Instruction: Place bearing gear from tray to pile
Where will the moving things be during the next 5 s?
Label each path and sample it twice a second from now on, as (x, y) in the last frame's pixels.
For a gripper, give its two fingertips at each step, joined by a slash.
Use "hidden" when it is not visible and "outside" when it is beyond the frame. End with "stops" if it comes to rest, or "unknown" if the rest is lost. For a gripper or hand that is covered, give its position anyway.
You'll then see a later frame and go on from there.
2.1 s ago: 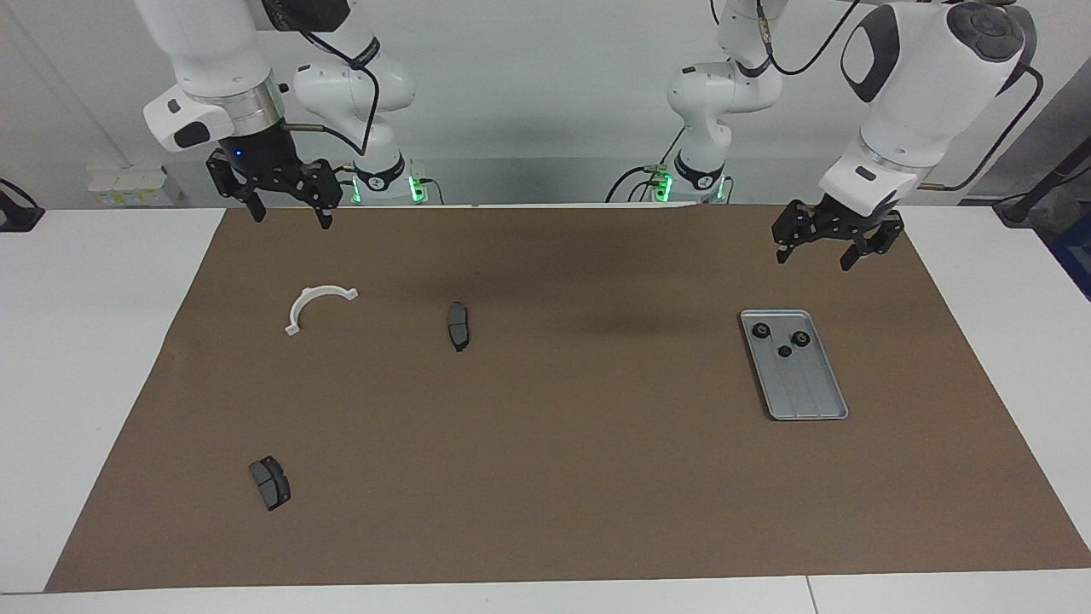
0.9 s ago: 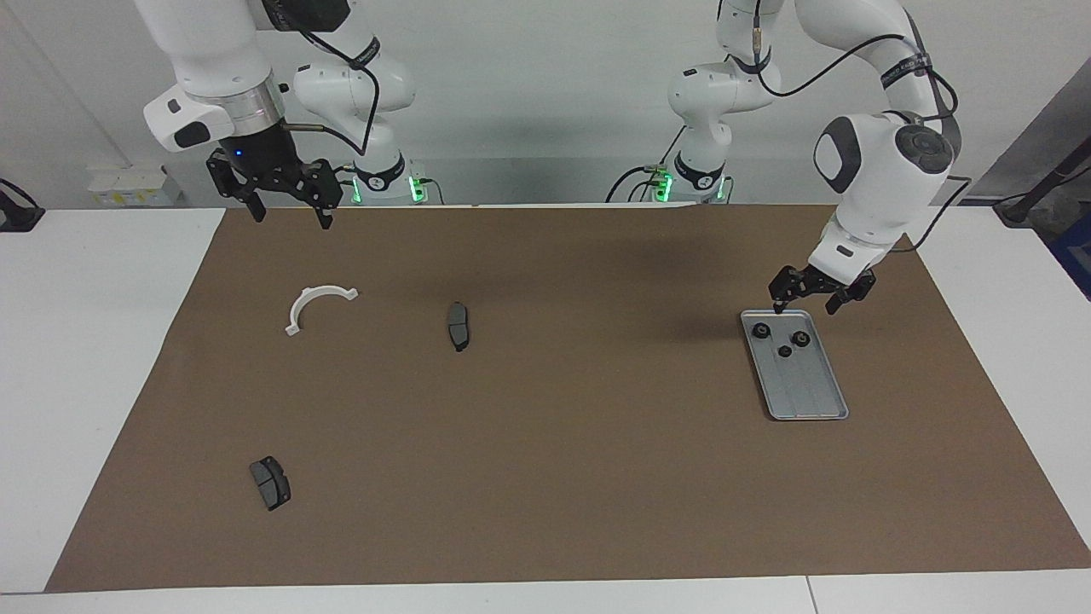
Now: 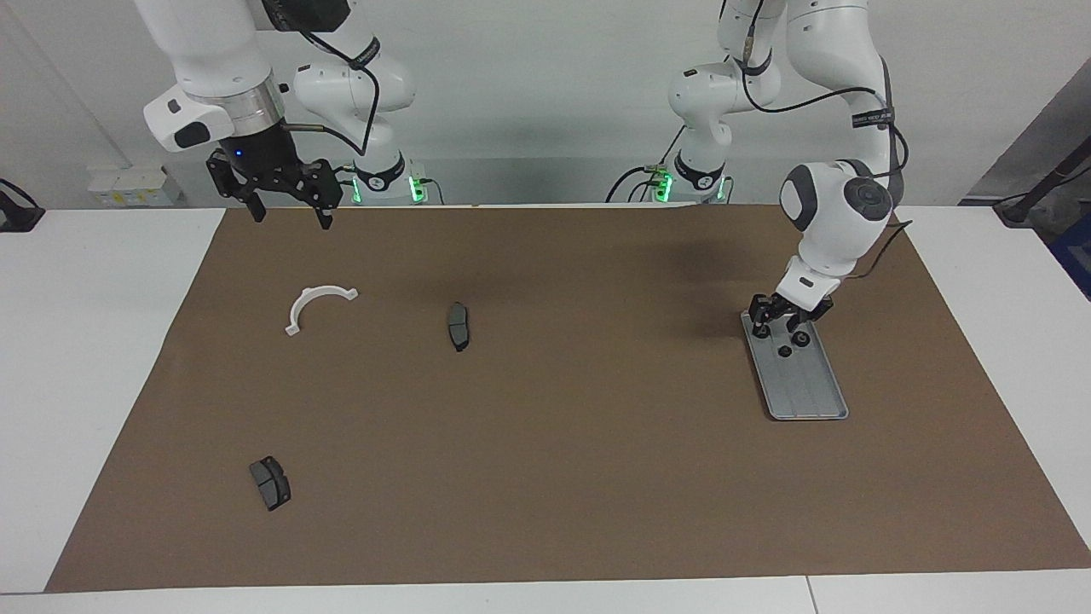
large black bearing gear: (760, 329) (760, 329) (761, 330) (765, 336) (770, 357) (658, 351) (605, 346) stops
robot's left gripper: (759, 331)/(790, 329) (754, 335)/(780, 333) (754, 334)/(771, 333) (764, 337)/(779, 336) (776, 365)/(792, 362) (654, 355)/(669, 351) (597, 348)/(618, 342) (665, 372)/(703, 358) (788, 373)/(818, 365) (779, 363)/(803, 359) (778, 360)/(797, 357)
robot's right gripper: (262, 217)/(324, 224) (262, 217)/(324, 224) (262, 217)/(324, 224) (262, 217)/(324, 224) (262, 217)/(324, 224) (262, 217)/(324, 224) (262, 217)/(324, 224) (270, 218)/(333, 223) (395, 241)/(454, 241) (509, 280)/(560, 279) (563, 303)/(611, 300)

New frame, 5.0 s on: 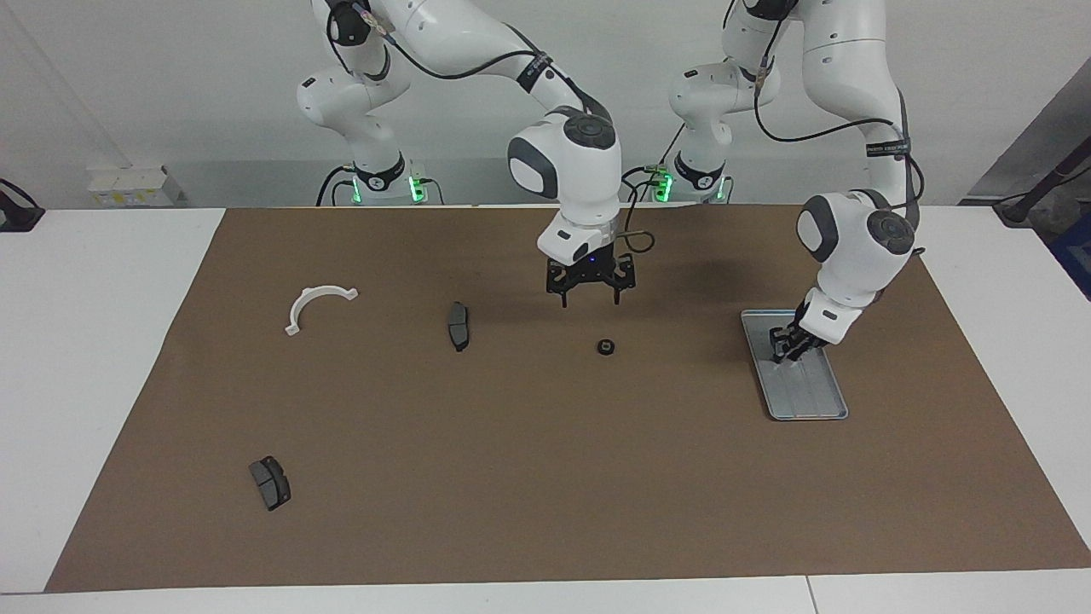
large black bearing gear: (605, 346) (605, 346) (605, 346) (605, 346) (605, 346) (605, 346) (605, 346) (599, 347) (497, 360) (378, 379) (288, 395)
small black bearing gear: (784, 351) (783, 353) (769, 365) (737, 370) (726, 370) (724, 370) (721, 370) (710, 372) (637, 364) (584, 352) (556, 343)
robot's left gripper: (778, 360)/(796, 357) (781, 358)/(791, 356) (776, 370)/(786, 368) (735, 374)/(745, 371) (726, 374)/(736, 371) (724, 374)/(734, 371) (719, 373)/(730, 371) (712, 376)/(723, 374) (628, 369)/(638, 367) (565, 353)/(576, 352) (544, 347)/(572, 344)
robot's right gripper: (566, 305)/(613, 302) (580, 340)/(625, 337) (583, 344)/(625, 340) (586, 345)/(623, 342) (592, 349)/(626, 345) (594, 350)/(623, 346) (601, 350)/(617, 348) (593, 350)/(609, 349) (486, 360)/(504, 361) (353, 390)/(371, 391) (272, 395)/(290, 396)

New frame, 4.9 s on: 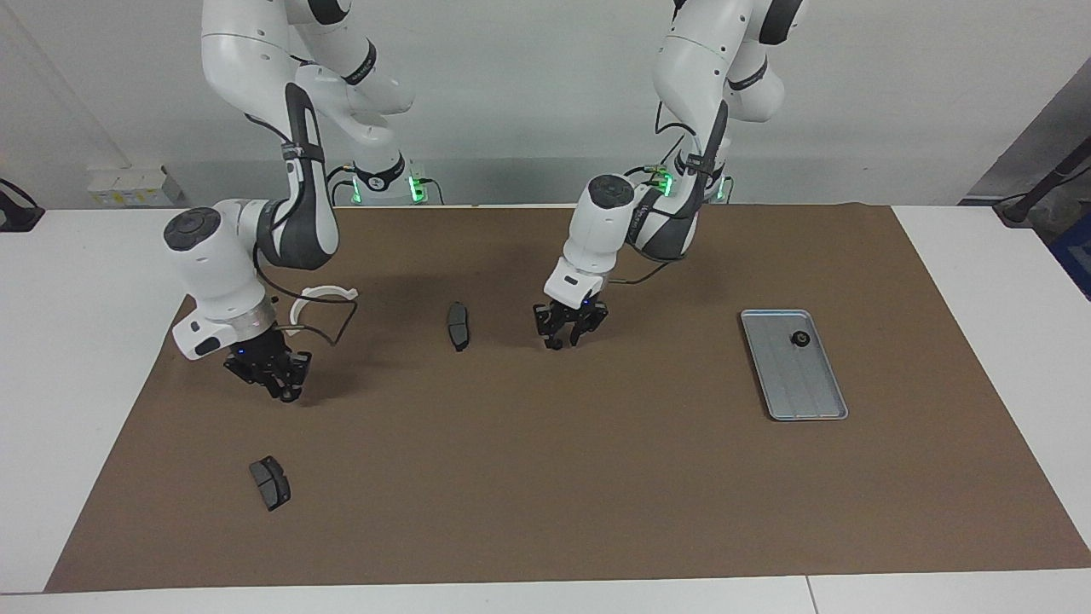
small black bearing gear: (556, 343) (556, 343) (556, 343) (556, 343) (556, 343) (556, 343) (546, 351) (463, 368) (397, 364) (376, 347) (364, 345)
large black bearing gear: (799, 338) (799, 338) hidden hidden (799, 338) (799, 338) (797, 341) (752, 355) (624, 341) (559, 331) (556, 336)
robot's left gripper: (549, 348)/(570, 346) (579, 362)/(618, 353) (740, 378)/(777, 367) (778, 349)/(814, 345) (782, 341)/(816, 337) (787, 343)/(818, 339) (794, 343)/(808, 341) (750, 362)/(766, 359) (617, 347)/(632, 343) (549, 336)/(566, 333) (563, 341)/(604, 331)
robot's right gripper: (279, 395)/(297, 395) (268, 397)/(302, 399) (361, 383)/(410, 384) (475, 354)/(520, 356) (531, 351)/(573, 354) (549, 346)/(573, 348) (547, 349)/(558, 351) (455, 368)/(467, 370) (383, 365)/(395, 368) (370, 347)/(382, 348) (351, 344)/(377, 347)

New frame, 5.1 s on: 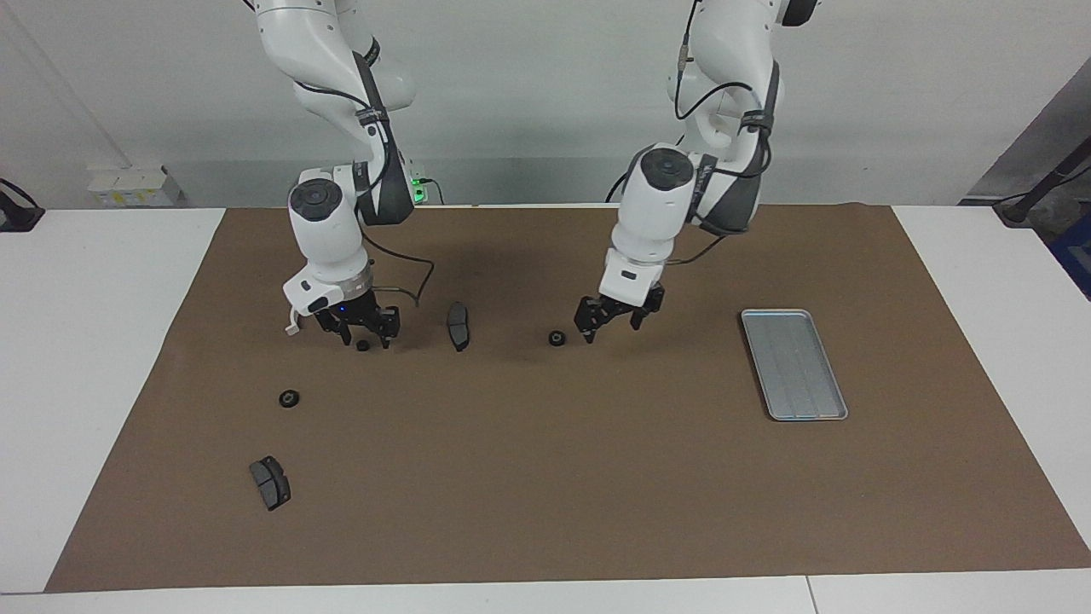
large black bearing gear: (556, 338) (556, 338) (556, 338) (556, 338) (556, 338) (556, 342) (497, 372) (387, 411) (356, 427) stops
robot's left gripper: (590, 342)/(632, 329) (754, 327)/(803, 316) (804, 272)/(857, 265) (815, 273)/(867, 264) stops
robot's right gripper: (350, 343)/(385, 346) (395, 335)/(443, 337) (487, 324)/(535, 324) (531, 337)/(576, 337) (539, 339)/(580, 339) (549, 344)/(567, 344) (498, 373)/(515, 375) (374, 414)/(392, 415) (342, 432)/(364, 432) (304, 405)/(358, 408) (262, 311)/(321, 317)

